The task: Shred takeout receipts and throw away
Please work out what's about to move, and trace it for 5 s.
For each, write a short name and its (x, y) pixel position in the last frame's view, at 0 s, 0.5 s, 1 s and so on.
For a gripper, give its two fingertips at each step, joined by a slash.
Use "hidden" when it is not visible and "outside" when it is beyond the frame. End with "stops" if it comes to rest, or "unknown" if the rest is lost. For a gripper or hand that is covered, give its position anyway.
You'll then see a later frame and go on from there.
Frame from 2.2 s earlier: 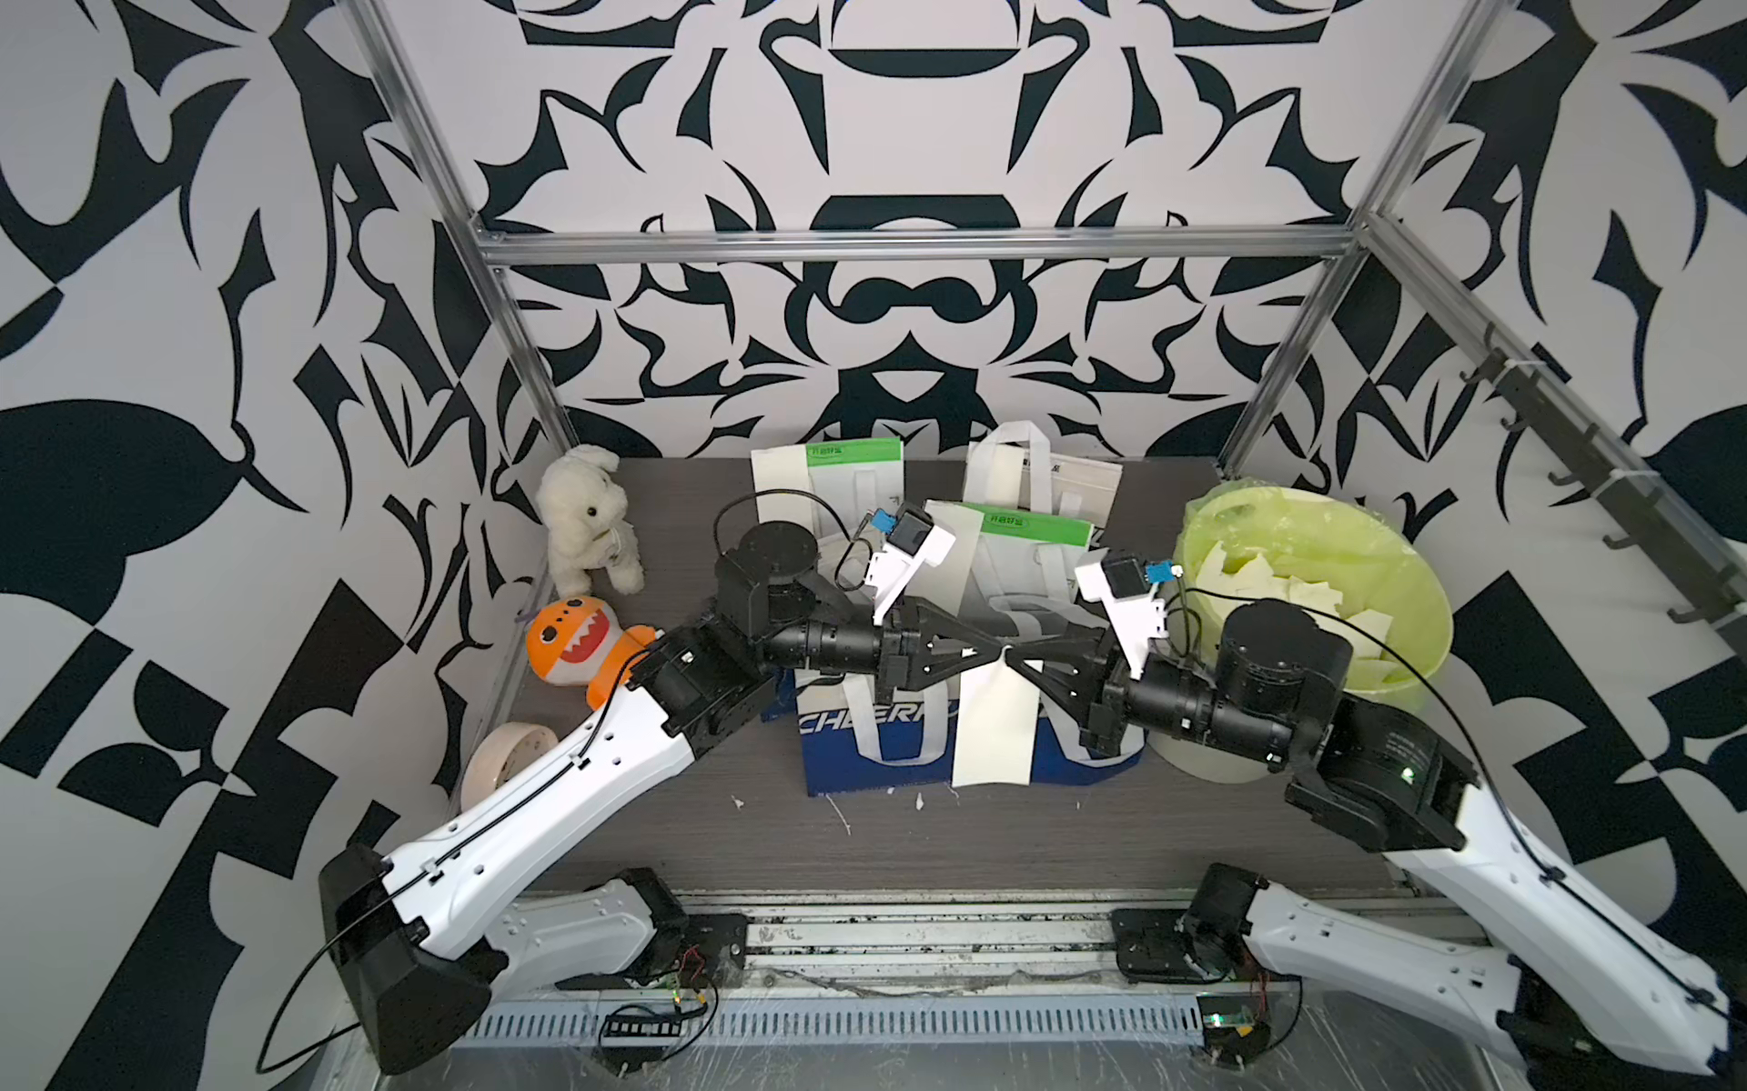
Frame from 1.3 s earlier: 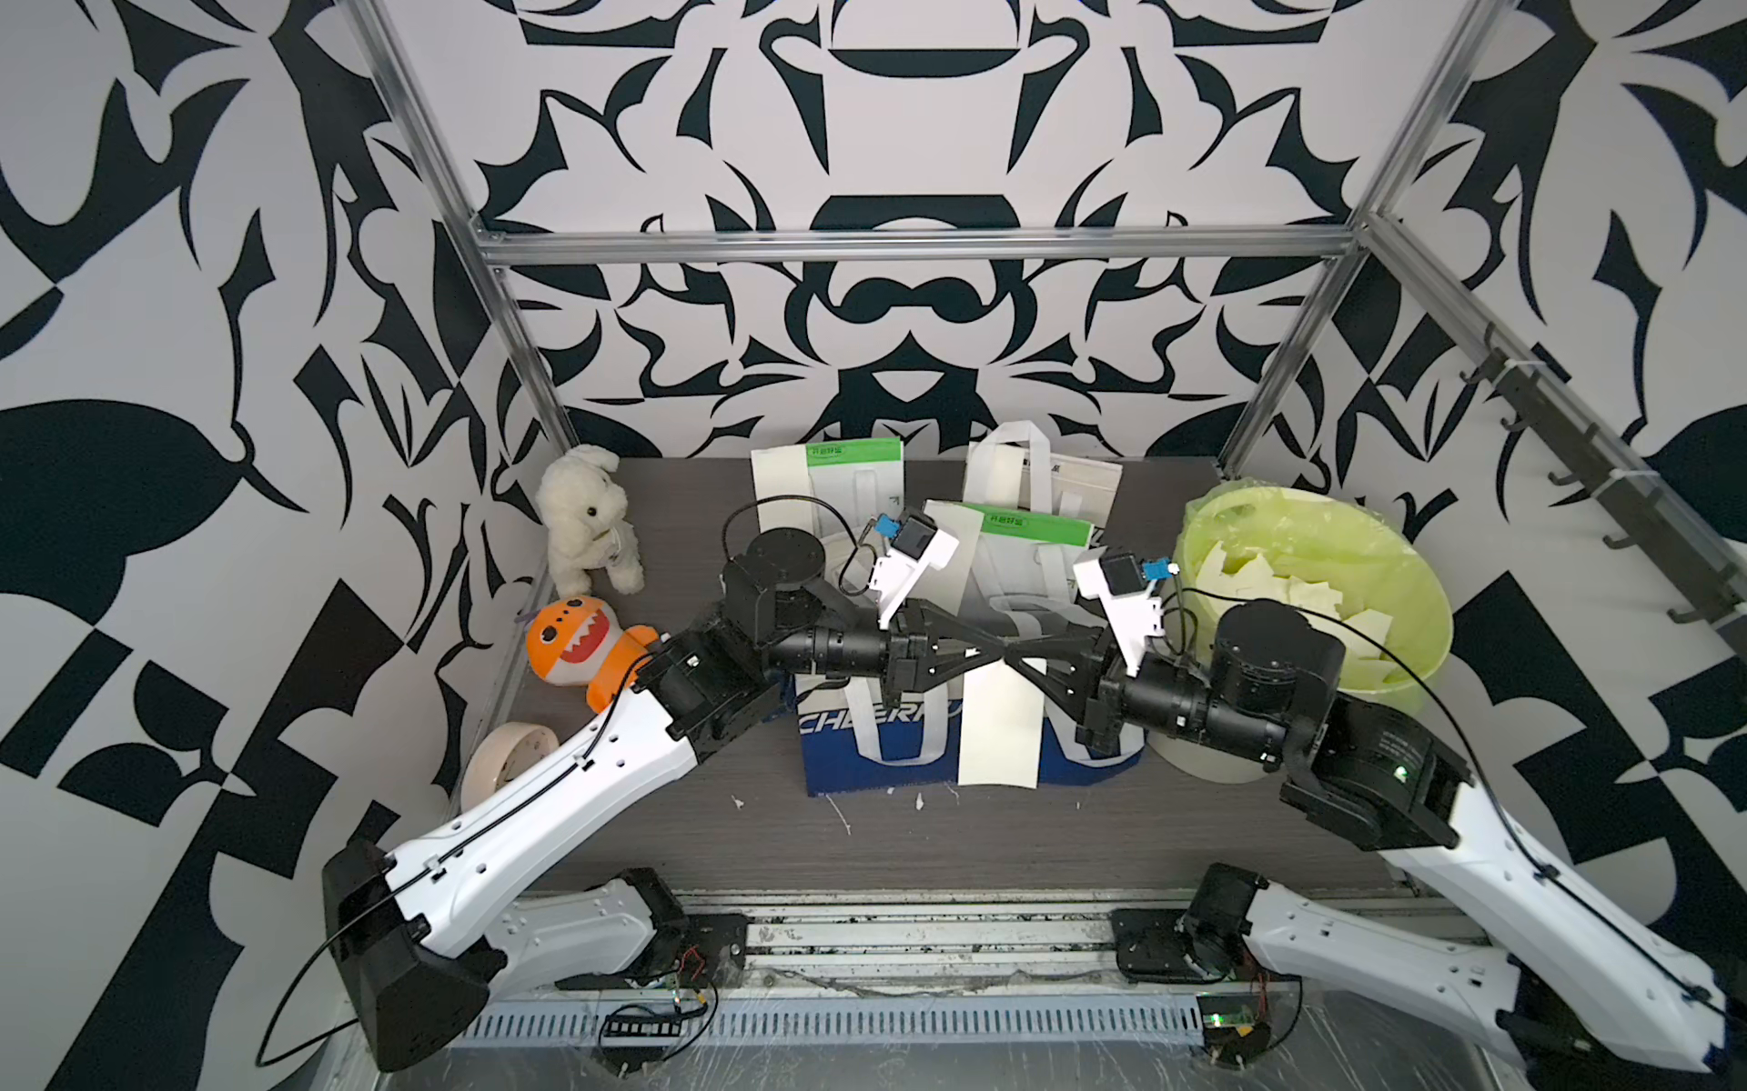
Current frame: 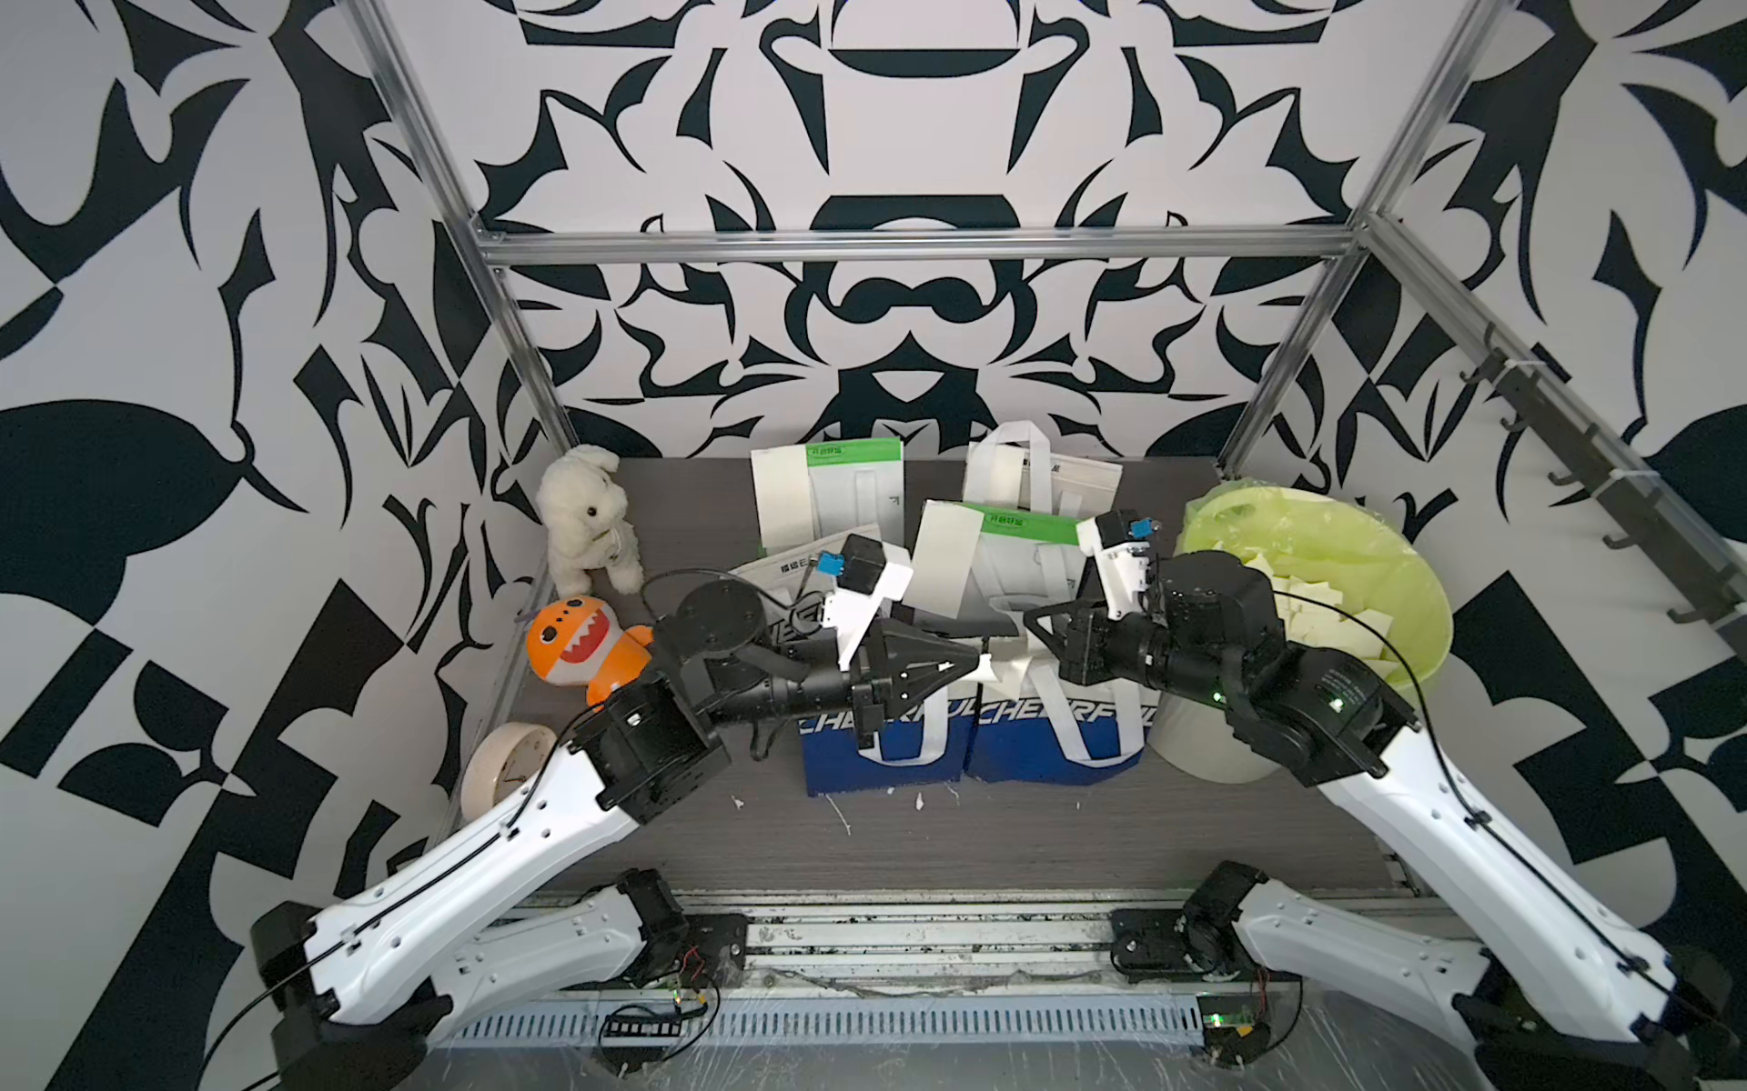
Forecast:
white paper receipt: (988, 666) (925, 690) (937, 692) (952, 683) (979, 660) (995, 640) (998, 624) (1007, 624) (1017, 678) (1026, 698) (1029, 706)
robot's left gripper: (978, 658)/(978, 659) (912, 655)/(912, 656) (937, 649)/(938, 650) (954, 643)/(955, 643) (982, 601)/(982, 601) (969, 578)/(970, 579) (962, 572)/(962, 573) (881, 576)/(946, 638) (967, 610)/(1001, 692) (1014, 648)/(1026, 694) (1023, 680)/(1023, 682)
robot's right gripper: (1023, 617)/(1023, 617) (1118, 511)/(1119, 511) (1265, 524)/(1266, 524) (1202, 555)/(1275, 562) (1113, 558)/(1144, 546) (1011, 649)/(1014, 615) (989, 637)/(989, 636) (1012, 655)/(1012, 655) (1020, 698)/(1020, 698) stops

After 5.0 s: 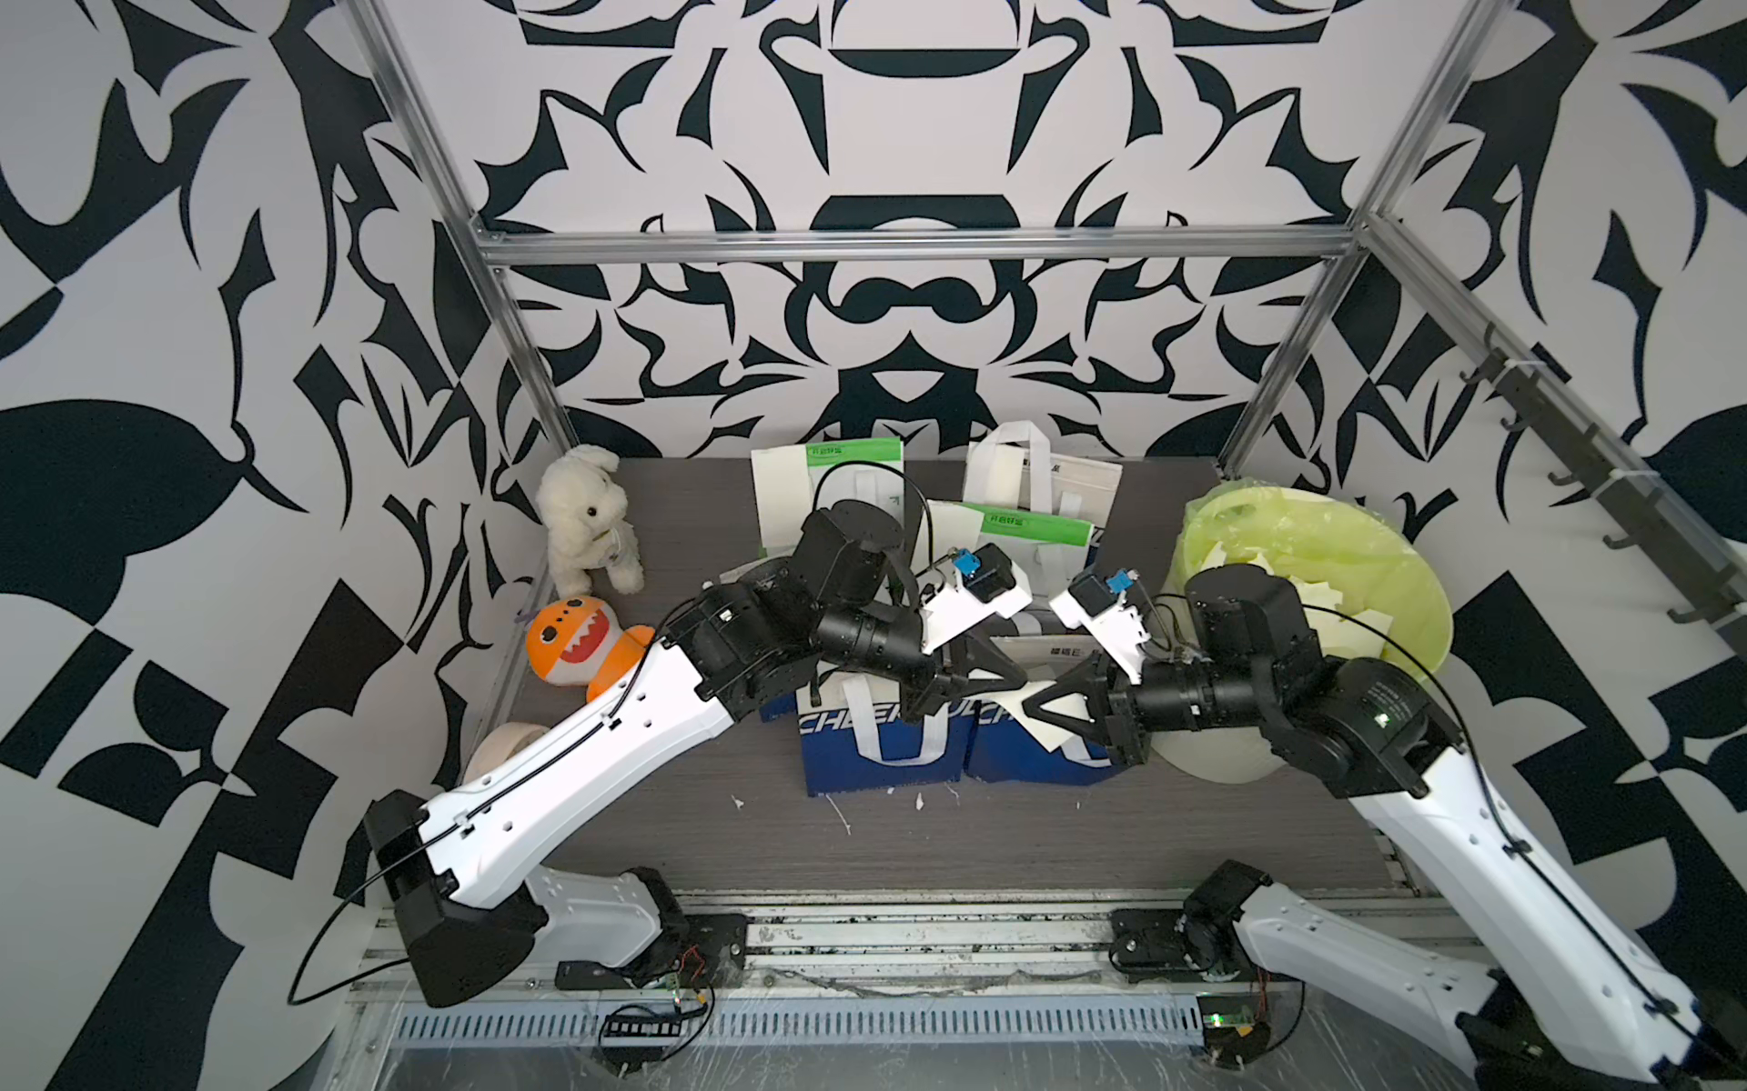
white paper receipt: (1029, 706) (1015, 717) (1014, 708) (1017, 703) (1016, 698) (992, 678) (940, 661) (957, 657) (969, 653) (983, 650) (985, 646)
robot's left gripper: (1023, 680)/(1023, 682) (1003, 693)/(1003, 694) (1008, 676)/(1009, 677) (1010, 673)/(1010, 674) (1010, 671)/(1010, 672) (1001, 670)/(1002, 671) (938, 635)/(939, 636) (974, 637)/(975, 638) (980, 629)/(980, 629) (993, 620)/(993, 621) (999, 622)/(999, 622)
robot's right gripper: (1017, 706)/(1017, 705) (1026, 698)/(1031, 683) (1003, 689)/(1007, 676) (1007, 680)/(1008, 674) (1007, 668)/(1007, 668) (990, 644)/(990, 644) (1077, 569)/(1077, 569) (1242, 555)/(1284, 560) (1168, 562)/(1247, 565) (1056, 635)/(1068, 603) (973, 678)/(982, 654)

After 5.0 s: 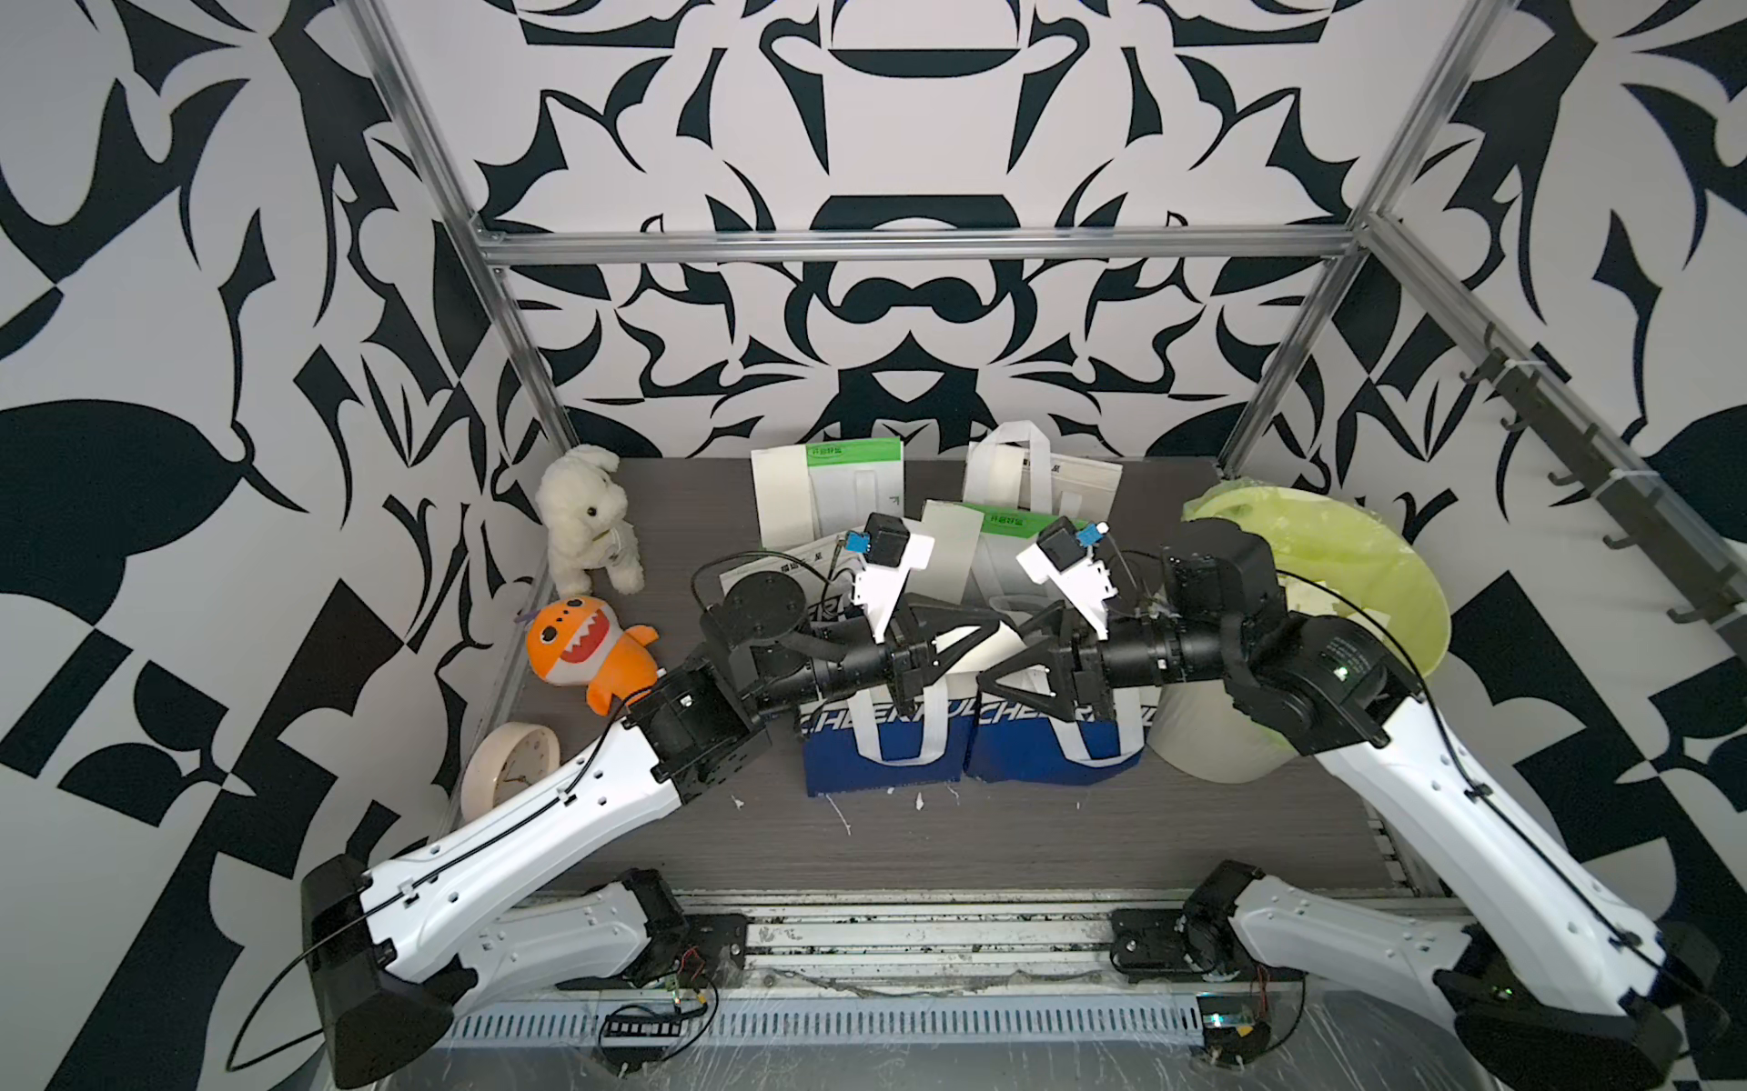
white paper receipt: (985, 646) (983, 614) (1206, 537) hidden hidden hidden hidden hidden hidden hidden hidden
robot's left gripper: (999, 622)/(999, 622) (979, 597)/(1010, 640) (839, 555)/(914, 608) (861, 574)/(932, 630) (877, 535)/(948, 593) (862, 462)/(892, 481) (899, 477)/(916, 489) (917, 502)/(926, 506) (930, 504)/(935, 506) (919, 516)/(934, 526) (894, 535)/(923, 561)
robot's right gripper: (973, 678)/(982, 654) (992, 635)/(993, 635) (1203, 569)/(1203, 569) (1245, 596)/(1310, 611) (1185, 556)/(1246, 569) (1062, 502)/(1101, 513) (966, 508)/(1004, 515) (952, 512)/(985, 514) (930, 505)/(949, 505) (937, 506)/(937, 506) (929, 506)/(930, 506)

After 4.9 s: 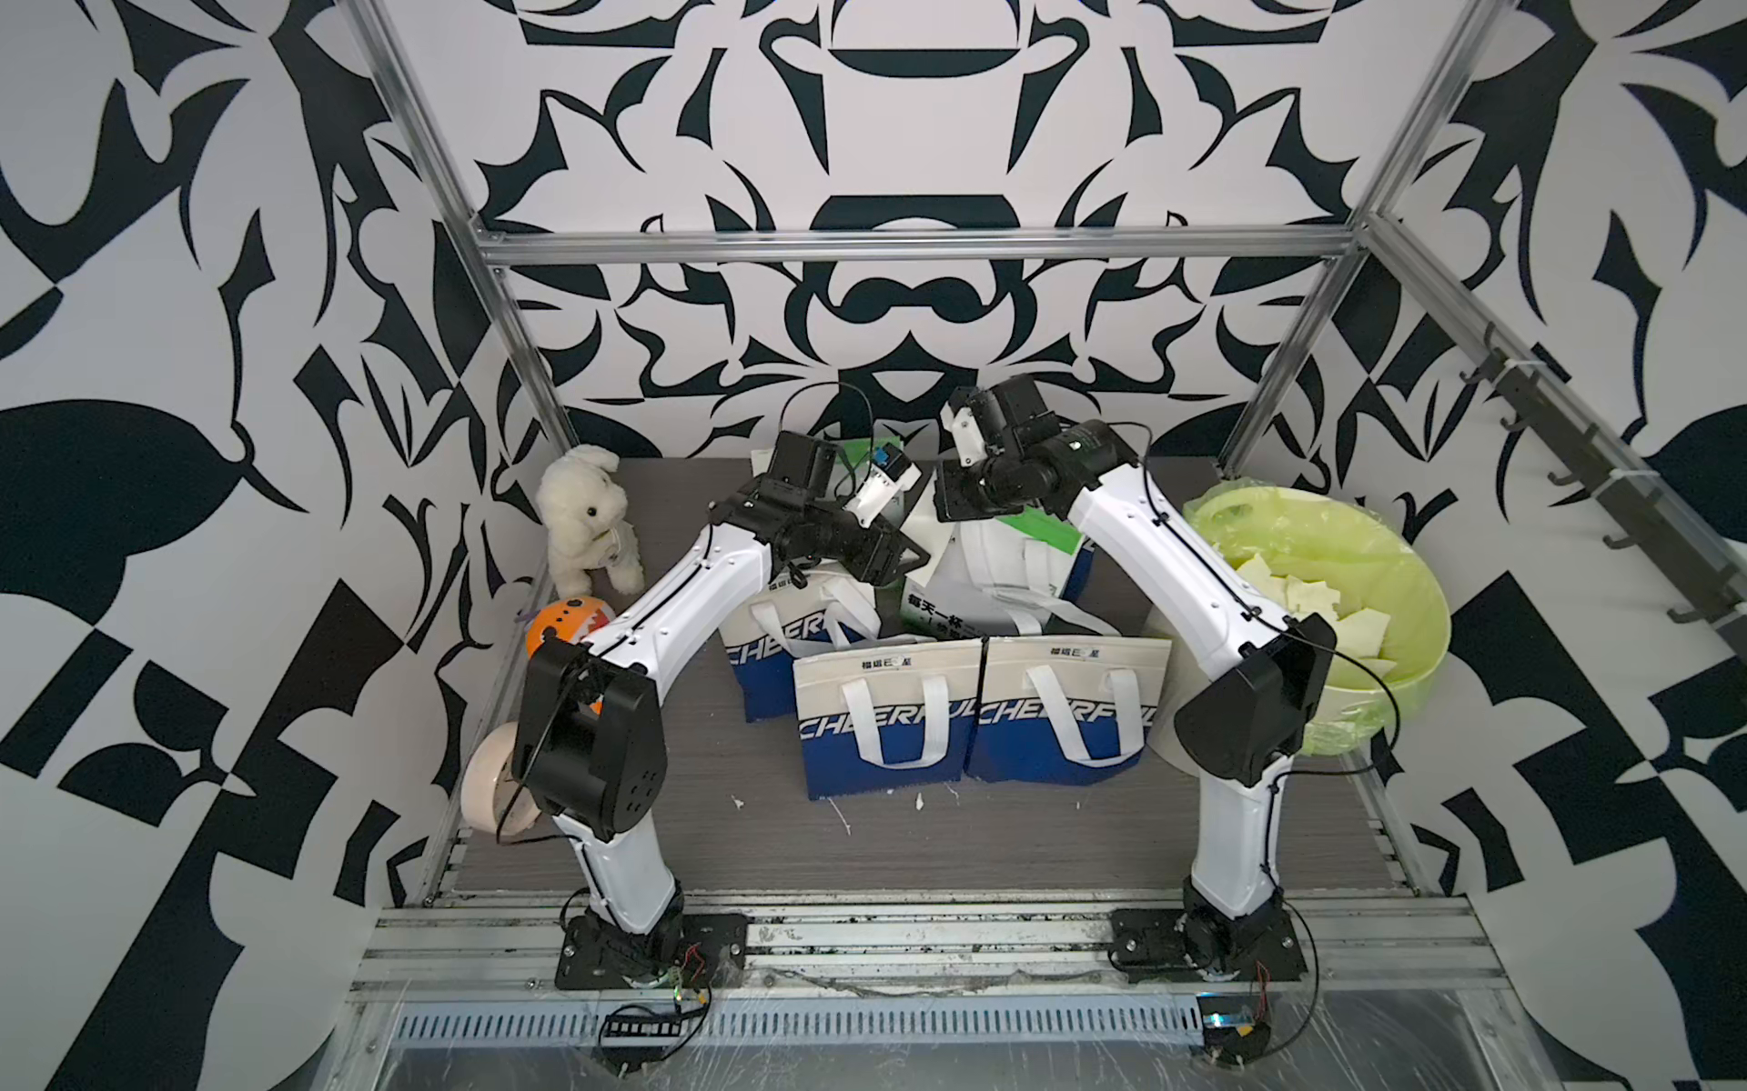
white paper receipt: (931, 532) (928, 524) (964, 542) (1003, 576) (1024, 627) (1024, 653) (1023, 671) (1020, 670) (1016, 666) (1003, 683) (1002, 687)
robot's left gripper: (899, 535)/(925, 557) (882, 521)/(913, 548) (881, 515)/(918, 545) (897, 486)/(927, 534) (1008, 582)/(1015, 633) (1014, 588)/(1019, 618) (1023, 609)/(1023, 610) (1018, 617)/(1018, 617) (1008, 592)/(1017, 634) (1010, 594)/(1015, 642) (1017, 609)/(1018, 633)
robot's right gripper: (936, 503)/(936, 503) (918, 503)/(918, 503) (929, 511)/(930, 511) (1007, 549)/(1007, 549) (1010, 615)/(1011, 614) (1020, 631)/(1020, 631) (1016, 636)/(1016, 635) (1043, 637)/(1048, 631) (1039, 627)/(1039, 627) (1030, 640)/(1030, 640) (1031, 643)/(1031, 642)

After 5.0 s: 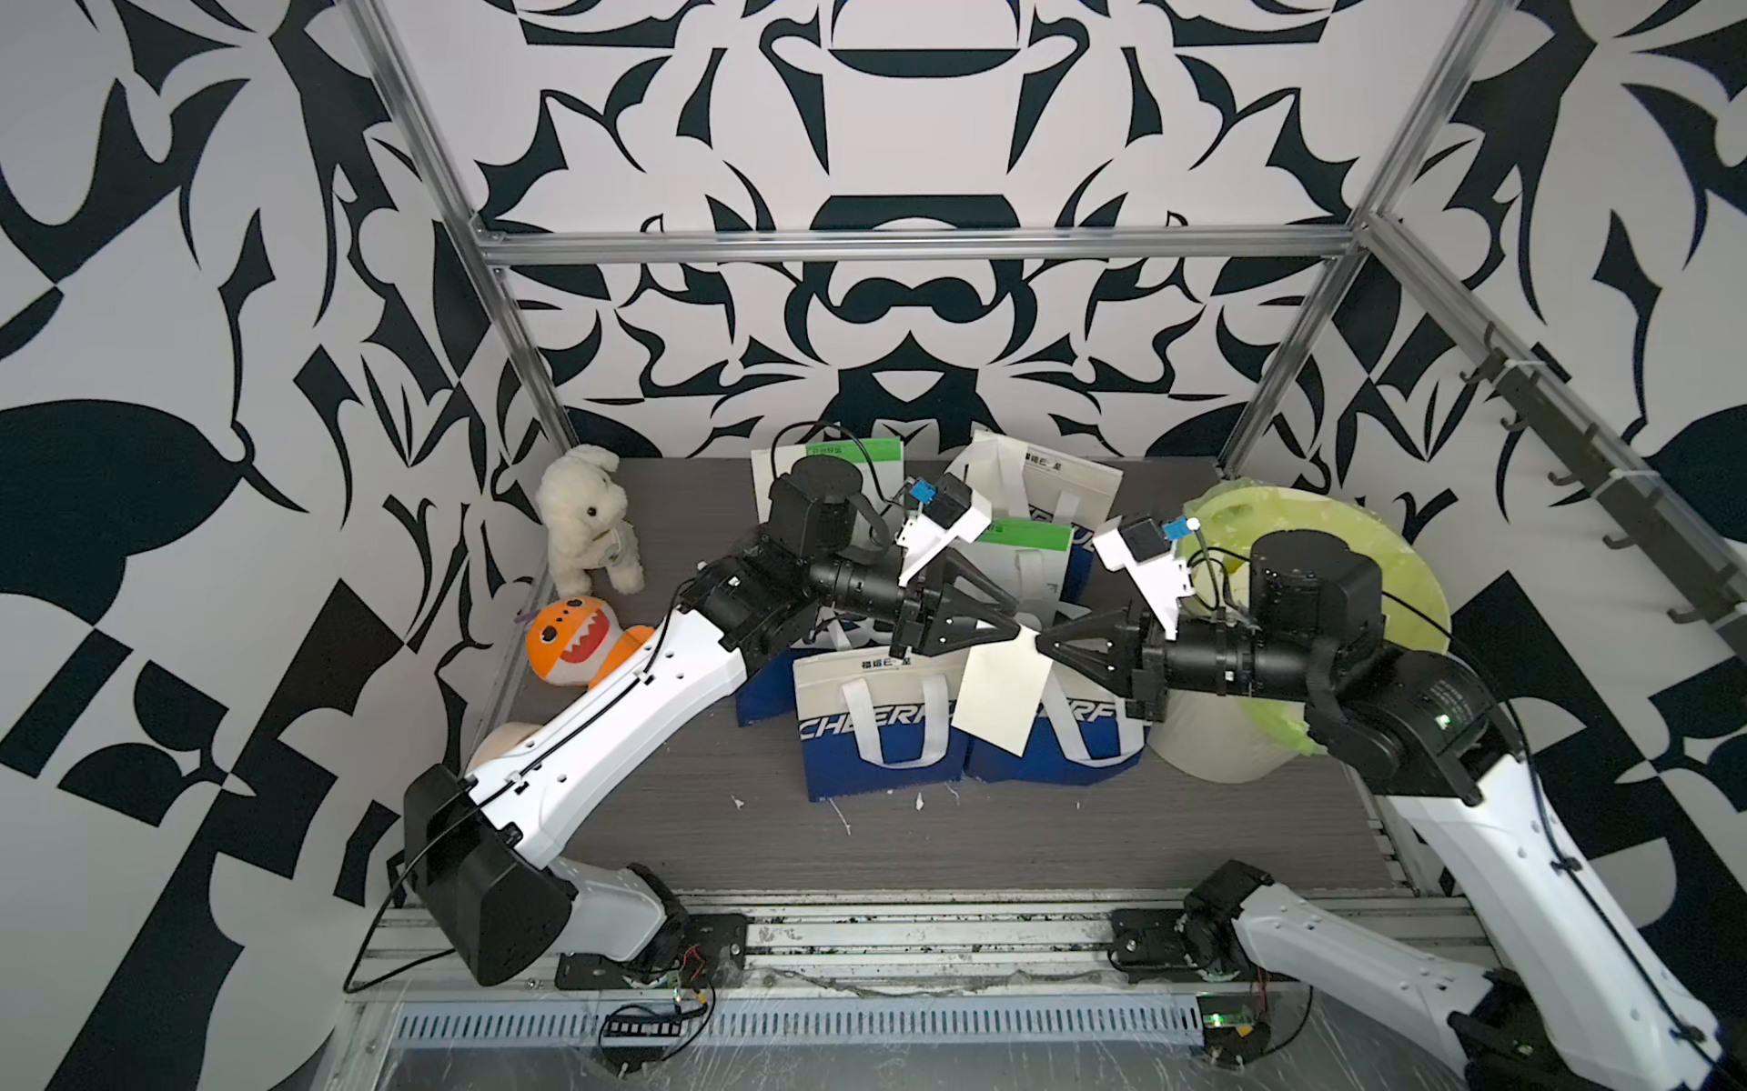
white paper receipt: (1002, 687) (1006, 685) (1010, 676) (1008, 675) (996, 668) (967, 676) (890, 712) (898, 693) (909, 696) (923, 666) (957, 622)
robot's left gripper: (1017, 610)/(1018, 632) (1019, 619)/(1019, 620) (1022, 616)/(1022, 617) (1020, 614)/(1020, 615) (1008, 636)/(1008, 637) (967, 639)/(967, 640) (892, 665)/(893, 666) (917, 652)/(917, 652) (930, 647)/(931, 648) (938, 608)/(938, 609) (949, 558)/(949, 558)
robot's right gripper: (1031, 643)/(1031, 642) (1032, 637)/(1036, 629) (1020, 619)/(1021, 617) (1017, 617)/(1017, 616) (1006, 614)/(1007, 614) (1010, 609)/(1010, 609) (1038, 592)/(1039, 592) (1222, 498)/(1223, 498) (1314, 541)/(1350, 544) (1167, 548)/(1246, 550) (1043, 607)/(1063, 579)

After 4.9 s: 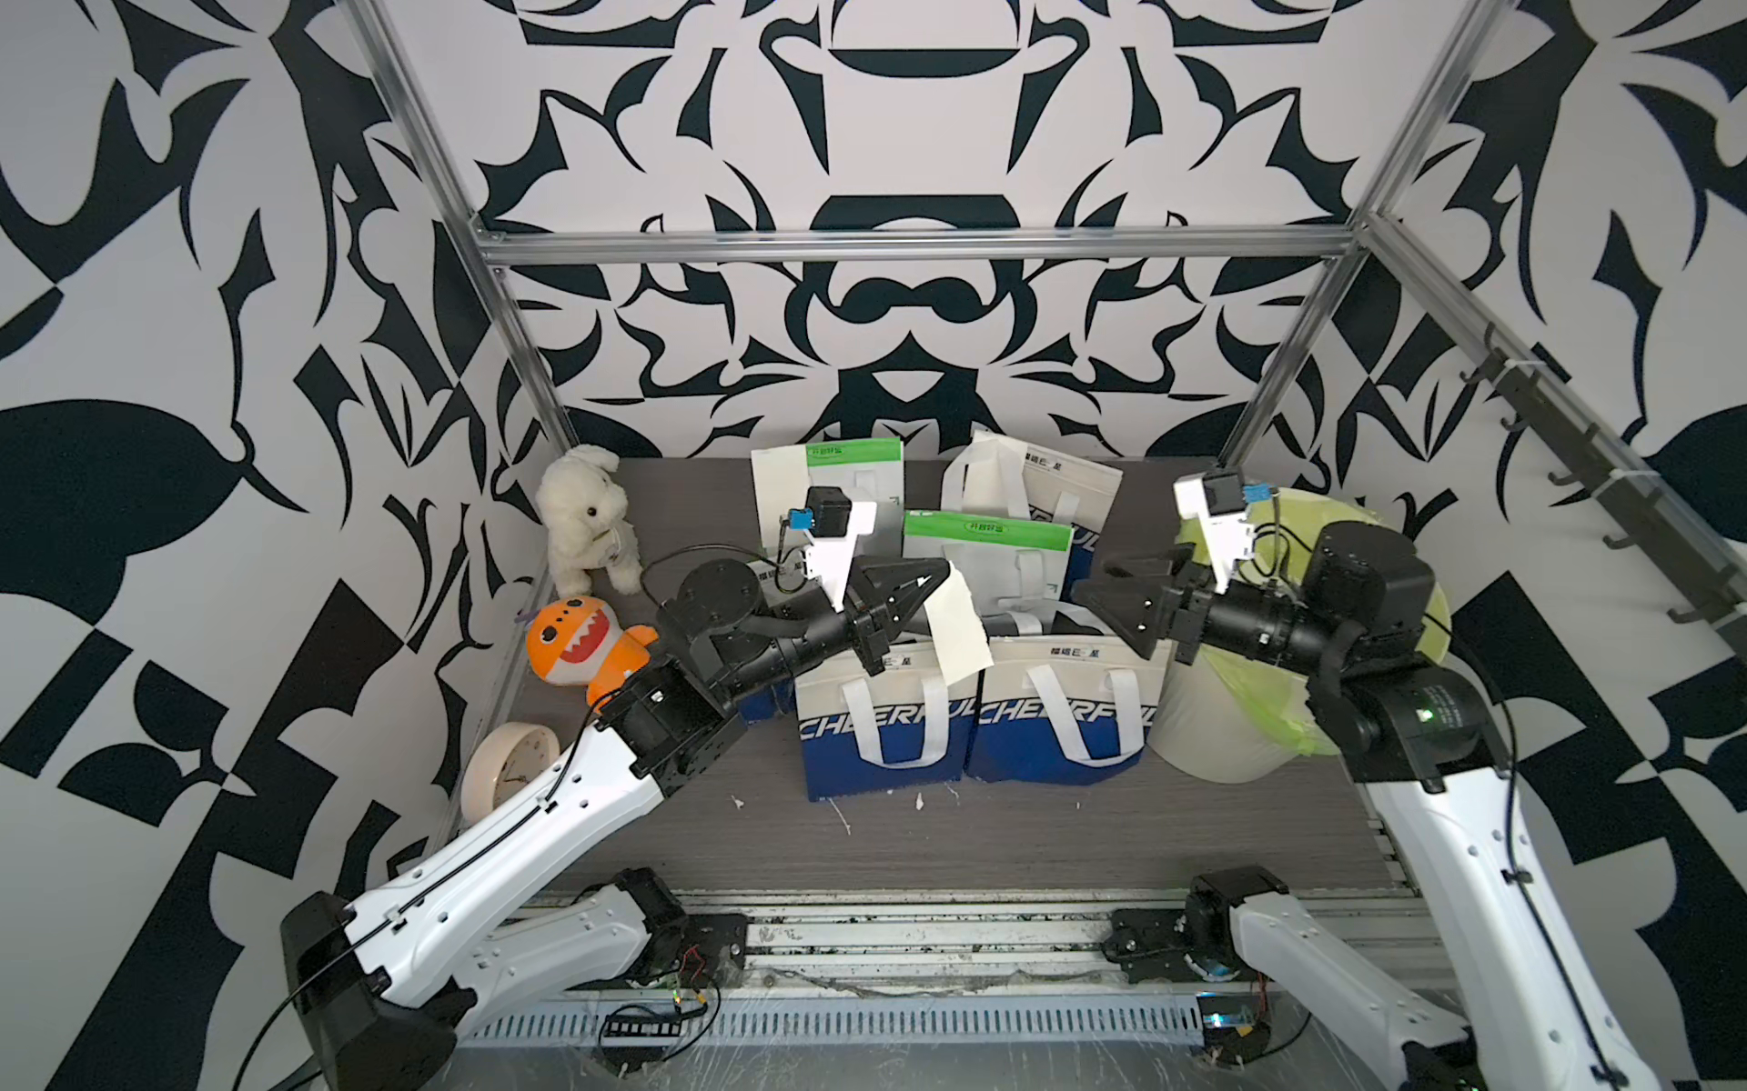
white paper receipt: (955, 625) (964, 613) (969, 605) (971, 601) (1000, 639) (1007, 669) (1007, 672) (1009, 675) (1001, 670) (995, 653) (991, 649)
robot's left gripper: (948, 566)/(949, 567) (947, 547)/(948, 547) (946, 544)/(947, 545) (941, 538)/(965, 566) (919, 530)/(956, 635) (978, 609)/(990, 679) (999, 628)/(1002, 672) (1006, 639)/(1008, 658) (1000, 645)/(1000, 646) (998, 632)/(998, 633) (994, 624)/(994, 625)
robot's right gripper: (1070, 590)/(1094, 566) (994, 611)/(1003, 591) (983, 625)/(987, 607) (975, 622)/(975, 622) (1022, 654)/(1022, 654) (1018, 687)/(1018, 687) (1007, 683)/(1007, 682) (1006, 678)/(1006, 678) (1006, 690)/(1021, 656) (990, 663)/(1001, 632) (994, 649)/(999, 631)

